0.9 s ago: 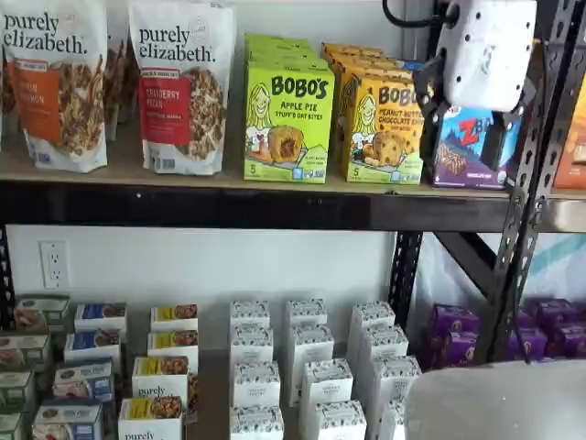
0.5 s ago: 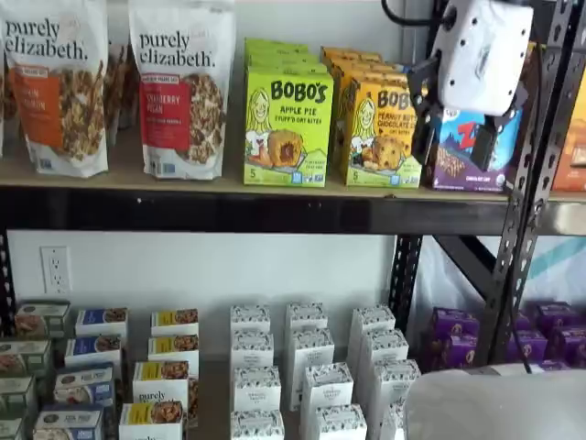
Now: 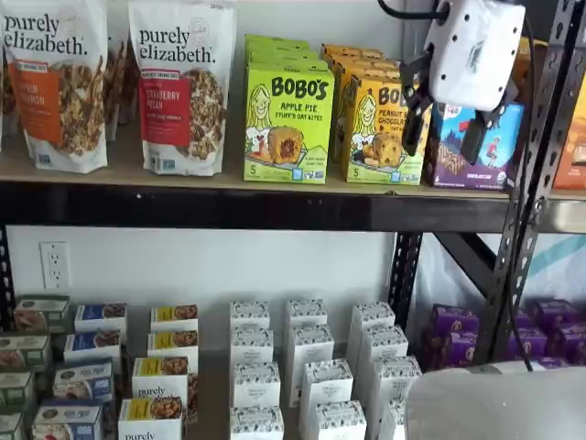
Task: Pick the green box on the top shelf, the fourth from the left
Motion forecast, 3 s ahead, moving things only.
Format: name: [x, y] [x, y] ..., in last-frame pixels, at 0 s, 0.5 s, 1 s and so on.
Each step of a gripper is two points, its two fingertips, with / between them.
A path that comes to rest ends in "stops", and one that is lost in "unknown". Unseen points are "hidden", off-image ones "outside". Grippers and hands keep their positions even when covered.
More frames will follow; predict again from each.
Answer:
white gripper with black fingers: [408, 152]/[469, 160] [388, 126]/[448, 137] [357, 92]/[416, 104] [334, 81]/[393, 94] [311, 70]/[369, 83] [288, 59]/[346, 72] [282, 54]/[339, 67]

